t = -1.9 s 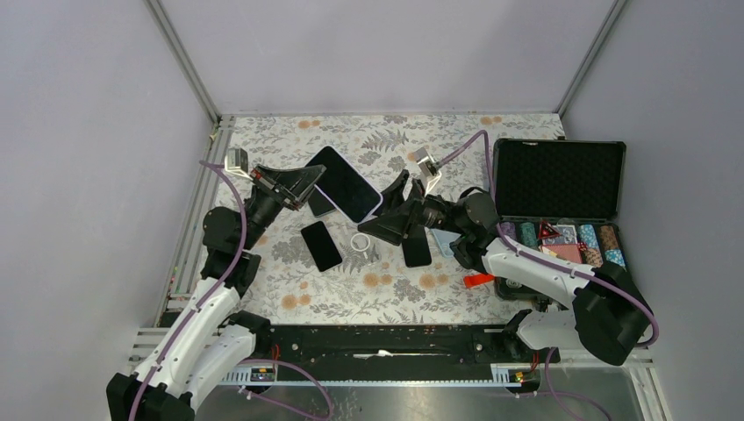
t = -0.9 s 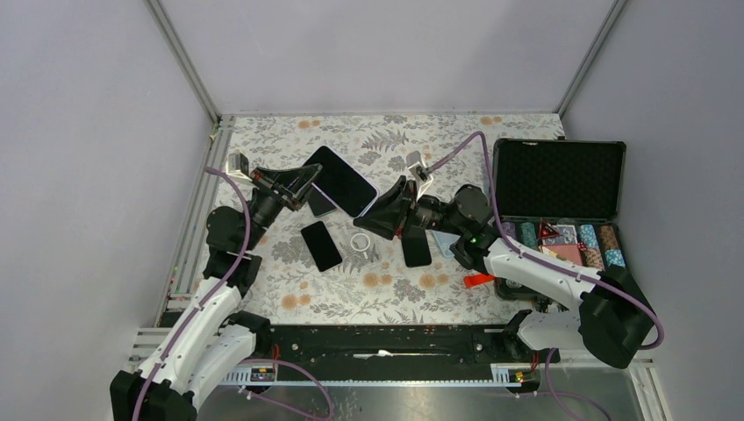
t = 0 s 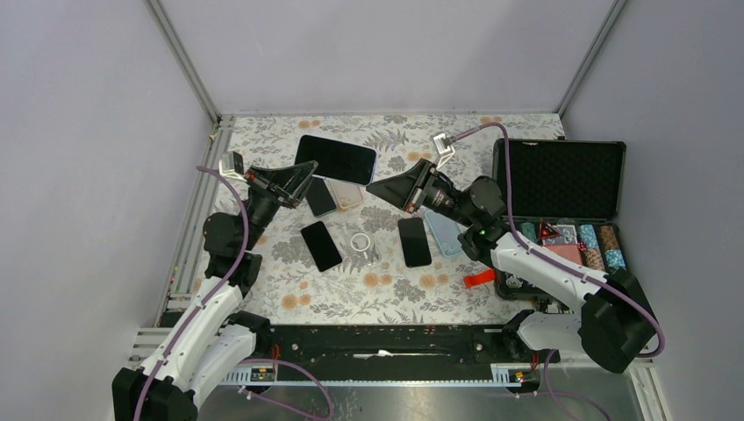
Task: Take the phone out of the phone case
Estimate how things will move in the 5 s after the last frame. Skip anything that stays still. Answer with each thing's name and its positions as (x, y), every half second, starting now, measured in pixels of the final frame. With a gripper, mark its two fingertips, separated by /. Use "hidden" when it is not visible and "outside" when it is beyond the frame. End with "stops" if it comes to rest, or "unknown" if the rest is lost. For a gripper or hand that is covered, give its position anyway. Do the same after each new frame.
black-screen phone with teal back: (335, 159) (332, 158) (330, 156) (333, 162) (339, 172) (342, 189) (346, 203) stops
lavender phone case: (335, 159) (332, 158) (330, 156) (333, 162) (339, 172) (342, 189) (346, 203) stops
robot's left gripper: (319, 163)/(318, 162) (317, 162)/(317, 162) (317, 169)/(316, 169) (320, 170)/(319, 171) (337, 185)/(337, 187) (339, 187)/(339, 187) (344, 200)/(343, 201) (342, 201)/(342, 202) (347, 204)/(346, 206) stops
robot's right gripper: (368, 184)/(368, 184) (367, 175)/(367, 176) (365, 172)/(365, 169) (364, 166)/(364, 166) (372, 175)/(372, 175) (373, 184)/(373, 184) (371, 192)/(373, 192) (382, 223)/(383, 207) (383, 219)/(385, 205) (381, 216)/(383, 202) (380, 215)/(380, 200)

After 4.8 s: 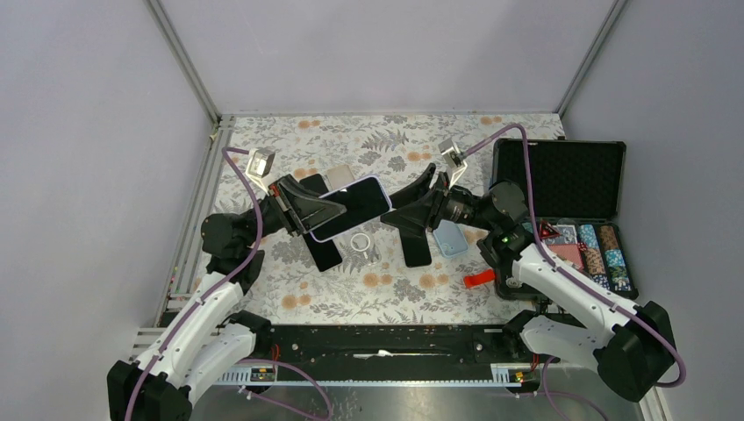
black-screen phone with teal back: (351, 208) (348, 201) (345, 198) (343, 195) (350, 198) (359, 201) (364, 193) (375, 189) (389, 196) stops
lavender phone case: (351, 208) (348, 201) (345, 198) (343, 195) (350, 198) (359, 201) (364, 193) (375, 189) (389, 196) stops
robot's left gripper: (347, 204)/(346, 205) (345, 199)/(345, 200) (341, 198)/(340, 199) (341, 196)/(340, 197) (352, 206)/(352, 208) (359, 205)/(359, 207) (365, 200)/(365, 202) (346, 194)/(368, 203) (360, 190)/(385, 205) (385, 197)/(407, 216) (390, 195)/(403, 207)
robot's right gripper: (380, 216)/(381, 201) (379, 206)/(380, 196) (376, 196)/(376, 193) (372, 189)/(373, 188) (378, 201)/(376, 191) (378, 193)/(378, 190) (378, 182)/(378, 181) (392, 181)/(393, 181) (407, 194)/(409, 195) (405, 196)/(407, 197) (403, 198)/(404, 199)

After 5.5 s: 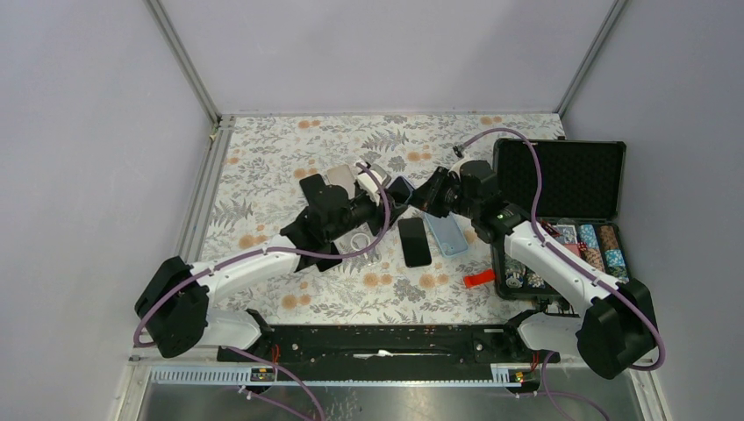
black-screen phone with teal back: (394, 200) (396, 203) (394, 205) (383, 198) (369, 186) (369, 187) hidden hidden hidden (396, 193) (396, 193)
lavender phone case: (395, 201) (401, 206) (401, 208) (407, 197) (406, 168) (396, 162) stops
robot's left gripper: (393, 193)/(406, 205) (397, 198)/(400, 201) (399, 198)/(402, 200) (394, 189)/(396, 190) (369, 180)/(371, 181) (367, 182)/(369, 183) (372, 186)/(374, 187) (399, 171)/(400, 172) (410, 163)/(412, 164) (407, 183)/(412, 188) (402, 181)/(421, 196)
robot's right gripper: (404, 199)/(405, 200) (410, 201)/(412, 201) (409, 202)/(411, 203) (424, 196)/(426, 196) (422, 156)/(424, 157) (406, 153)/(415, 160) (412, 151)/(435, 163) (455, 122)/(478, 136) (480, 129)/(504, 146) (497, 125)/(521, 143) (501, 132)/(525, 150)

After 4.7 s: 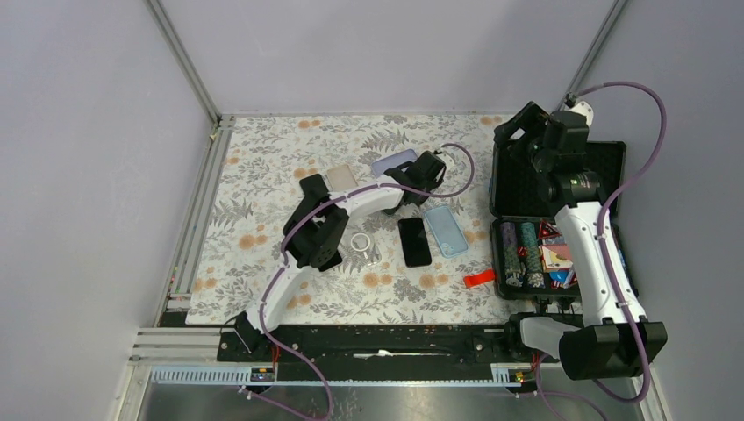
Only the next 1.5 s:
robot's left gripper: (407, 185)/(417, 194) (377, 153)/(411, 168) (264, 192)/(297, 195) (241, 214)/(274, 211)
robot's right gripper: (498, 129)/(522, 147) (502, 145)/(528, 162) (529, 164)/(558, 179) (544, 178)/(575, 194)

